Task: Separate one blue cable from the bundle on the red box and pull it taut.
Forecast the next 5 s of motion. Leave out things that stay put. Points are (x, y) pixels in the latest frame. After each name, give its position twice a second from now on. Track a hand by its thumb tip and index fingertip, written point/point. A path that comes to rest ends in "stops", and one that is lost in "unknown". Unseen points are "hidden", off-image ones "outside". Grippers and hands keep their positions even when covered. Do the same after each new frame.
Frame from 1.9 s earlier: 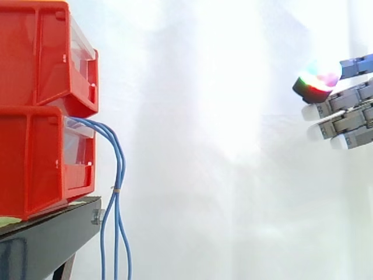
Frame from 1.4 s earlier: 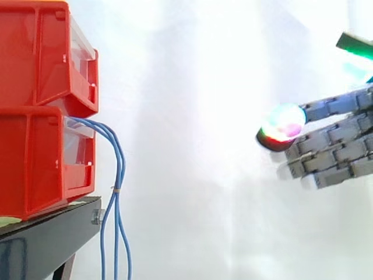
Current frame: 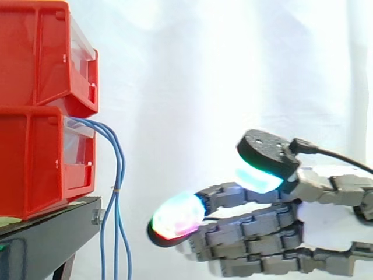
blue cable: (119, 184) (119, 184) (119, 184) (117, 184) (117, 184) (125, 181) (138, 173) (154, 171) (179, 155) (190, 161) (209, 148)
blue cable: (117, 184) (117, 184) (117, 184) (115, 184) (116, 184) (124, 182) (135, 176) (149, 170) (169, 153) (180, 156) (197, 144)
blue cable with orange tag: (117, 185) (117, 185) (117, 185) (114, 185) (115, 185) (121, 182) (132, 176) (145, 167) (162, 153) (172, 153) (190, 142)
five-fingered robot hand: (239, 170)/(159, 222) (205, 178)/(134, 227) (171, 187)/(110, 232) (161, 220)/(91, 262) (156, 221)/(81, 264) (154, 196)/(86, 252) (163, 166)/(99, 228) (174, 157)/(124, 214) (173, 107)/(129, 161) (179, 136)/(143, 167) (194, 133)/(160, 153)

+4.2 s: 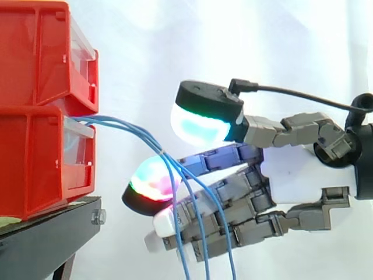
blue cable: (179, 165) (198, 157) (216, 142) (213, 138) (217, 134) (221, 130) (220, 126) (217, 124) (214, 123) (222, 102) (226, 95)
blue cable: (171, 162) (185, 153) (204, 138) (204, 134) (207, 131) (209, 127) (209, 122) (206, 119) (202, 117) (214, 98) (219, 91)
blue cable with orange tag: (166, 160) (177, 149) (198, 138) (199, 137) (198, 134) (198, 130) (197, 125) (195, 122) (193, 120) (146, 160) (117, 184)
five-fingered robot hand: (177, 124)/(138, 177) (180, 143)/(147, 161) (204, 127)/(169, 148) (203, 123)/(174, 148) (202, 113)/(174, 144) (200, 103)/(174, 141) (196, 98)/(173, 132) (201, 104)/(173, 128) (209, 113)/(174, 127) (204, 78)/(179, 106) (206, 67)/(184, 98)

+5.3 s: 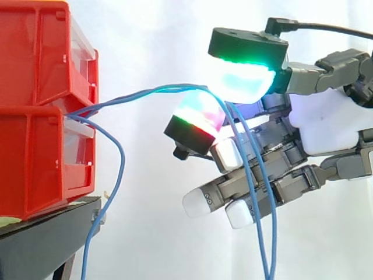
blue cable: (225, 101) (233, 93) (236, 102) (234, 121) (232, 139) (230, 152) (228, 145) (225, 137) (224, 134) stops
blue cable: (216, 97) (219, 98) (117, 181) (105, 183) (92, 186) (81, 188) (72, 189) (64, 189) stops
five-fingered robot hand: (212, 81)/(186, 103) (223, 68)/(188, 96) (210, 73)/(201, 108) (227, 103)/(220, 132) (244, 132)/(238, 155) (261, 154)/(255, 173) (275, 150)/(267, 169) (290, 145)/(279, 165) (296, 143)/(284, 164) stops

